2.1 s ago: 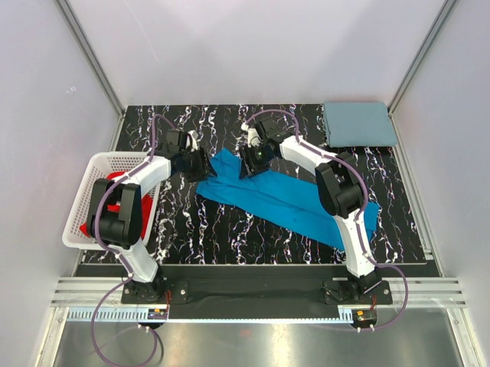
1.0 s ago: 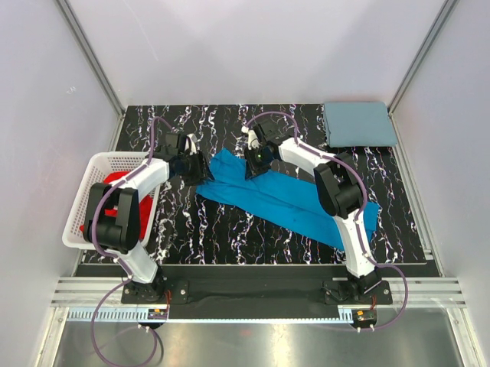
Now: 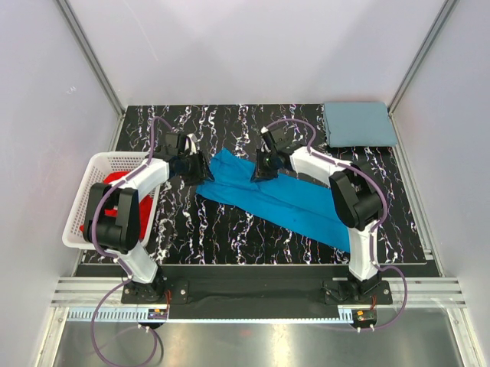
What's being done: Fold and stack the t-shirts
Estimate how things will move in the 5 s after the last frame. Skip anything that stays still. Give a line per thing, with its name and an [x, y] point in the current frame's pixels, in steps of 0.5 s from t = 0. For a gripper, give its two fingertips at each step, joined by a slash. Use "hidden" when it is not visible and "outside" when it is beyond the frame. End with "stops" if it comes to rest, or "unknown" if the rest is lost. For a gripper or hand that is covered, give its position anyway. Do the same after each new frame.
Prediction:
bright blue t-shirt: [283, 203] [283, 203] [283, 203] [283, 203] [283, 204] [283, 204] [284, 197] [286, 188] [286, 186] [286, 186] [282, 187]
robot's left gripper: [204, 182]/[214, 179] [209, 183]/[218, 180] [223, 167]/[232, 165] [224, 186]/[233, 183] [217, 185]/[227, 182] [220, 174]/[229, 172] [224, 181]/[233, 178] [229, 145]/[239, 141] [269, 174]/[279, 173] [281, 211]/[288, 211] [272, 212]/[279, 212]
robot's right gripper: [253, 181]/[253, 181] [257, 193]/[258, 194] [253, 183]/[254, 183] [259, 194]/[259, 194] [259, 190]/[261, 191] [264, 175]/[266, 176] [290, 146]/[293, 147] [305, 135]/[309, 136] [312, 137]/[317, 138] [315, 147]/[319, 148] [313, 151]/[317, 152]

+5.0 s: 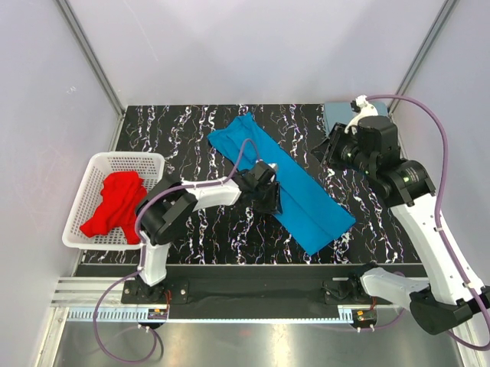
bright blue t-shirt: [284, 187] [250, 194] [248, 194] [248, 194] [248, 194] [247, 185] [244, 179] stops
robot's left gripper: [273, 212]/[281, 212] [220, 217]/[229, 216] [217, 194]/[228, 192] [226, 223]/[237, 221] [233, 181]/[244, 179] [232, 157]/[243, 155] [223, 167]/[234, 163] [217, 192]/[229, 189] [211, 217]/[225, 214] [208, 234]/[223, 232] [212, 239]/[222, 237]
robot's right gripper: [313, 151]/[317, 152] [297, 162]/[302, 163] [275, 177]/[277, 177] [279, 218]/[279, 218] [282, 233]/[282, 233] [276, 230]/[276, 230] [277, 221]/[277, 221] [275, 237]/[275, 237] [274, 234]/[274, 234] [275, 245]/[275, 245] [276, 240]/[276, 240]

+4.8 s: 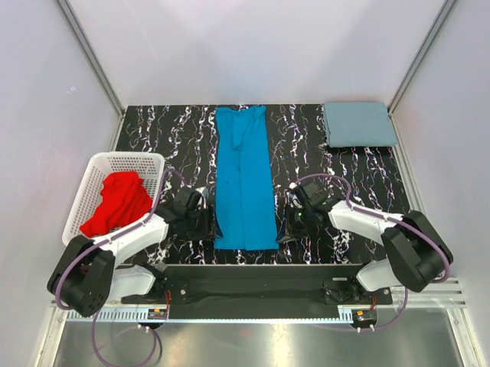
bright blue t-shirt: [244, 180] [244, 180] [244, 180] [244, 180] [244, 180] [244, 180] [244, 180] [244, 180] [244, 180] [246, 187] [247, 193]
robot's left gripper: [210, 238]/[222, 236] [214, 243]/[220, 242] [211, 244]/[222, 242] [215, 242]/[222, 241] [217, 243]/[219, 243] [214, 244]/[222, 243] [214, 245]/[223, 243] [214, 247]/[221, 245] [215, 246]/[220, 245] [221, 251]/[221, 251] [228, 260]/[228, 260]
robot's right gripper: [277, 241]/[277, 241] [279, 247]/[279, 247] [278, 240]/[285, 242] [276, 241]/[281, 243] [279, 244]/[280, 245] [278, 245]/[282, 247] [277, 246]/[279, 247] [277, 247]/[277, 247] [277, 247]/[277, 247] [282, 250]/[282, 250] [287, 257]/[287, 257]

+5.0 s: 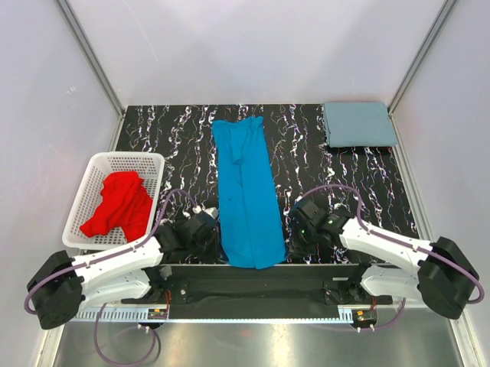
bright blue t-shirt: [247, 193] [245, 179] [244, 165] [243, 163] stops
robot's left gripper: [227, 259]/[227, 259] [224, 216]/[224, 216] [218, 173]/[218, 173] [219, 167]/[219, 167] [217, 163]/[220, 162] [216, 159]/[220, 157] [224, 165]/[228, 163] [216, 157]/[225, 153] [207, 161]/[216, 157] [204, 199]/[214, 195] [208, 209]/[218, 204]
robot's right gripper: [286, 256]/[286, 256] [273, 215]/[273, 215] [270, 166]/[270, 166] [272, 159]/[272, 159] [270, 158]/[270, 158] [272, 161]/[275, 161] [269, 161]/[273, 162] [272, 159]/[278, 160] [273, 165]/[284, 168] [272, 199]/[284, 203] [267, 200]/[276, 206]

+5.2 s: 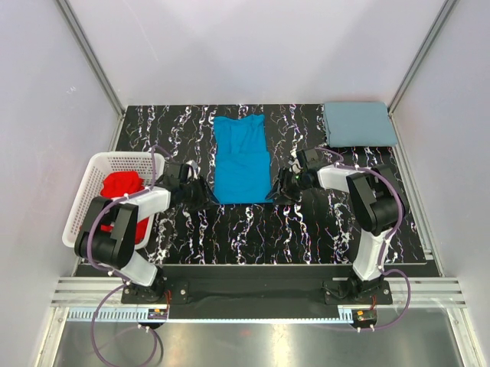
bright blue t-shirt: [242, 161] [242, 161] [247, 182] [252, 197] [255, 200] [255, 191] [255, 181] [254, 169] [253, 158] [252, 159] [251, 163]
robot's left gripper: [209, 207]/[218, 202] [215, 204]/[215, 204] [222, 230]/[222, 230] [217, 239]/[217, 239] [222, 242]/[222, 242] [226, 209]/[226, 209] [223, 165]/[223, 165] [222, 141]/[222, 141] [223, 127]/[229, 122] [215, 145]/[222, 141] [224, 178]/[233, 175]
robot's right gripper: [267, 199]/[274, 203] [271, 203]/[271, 203] [275, 231]/[275, 231] [286, 244]/[286, 244] [291, 245]/[291, 245] [288, 222]/[288, 222] [288, 176]/[288, 176] [279, 150]/[279, 150] [277, 131]/[285, 134] [278, 152]/[287, 156] [275, 176]/[281, 179]

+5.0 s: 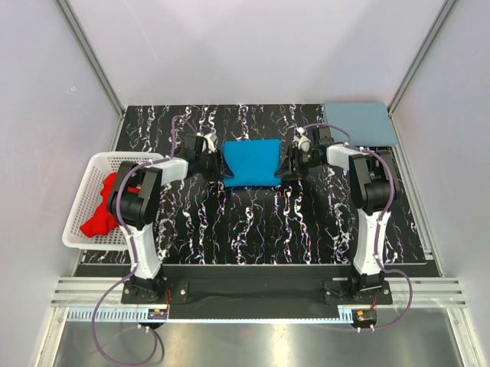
robot's left gripper: [225, 178]/[233, 175] [218, 179]/[228, 176] [216, 184]/[225, 182] [216, 189]/[225, 187] [221, 188]/[223, 187] [218, 187]/[218, 187] [214, 187]/[214, 187] [213, 188]/[213, 188] [212, 190]/[212, 190] [204, 176]/[216, 173] [223, 180]/[227, 179]
robot's right gripper: [275, 176]/[282, 179] [271, 180]/[277, 182] [272, 181]/[277, 183] [271, 188]/[276, 189] [273, 189]/[273, 190] [274, 188]/[274, 188] [275, 189]/[275, 189] [276, 190]/[276, 190] [277, 191]/[277, 191] [275, 192]/[286, 193] [276, 185]/[280, 185]

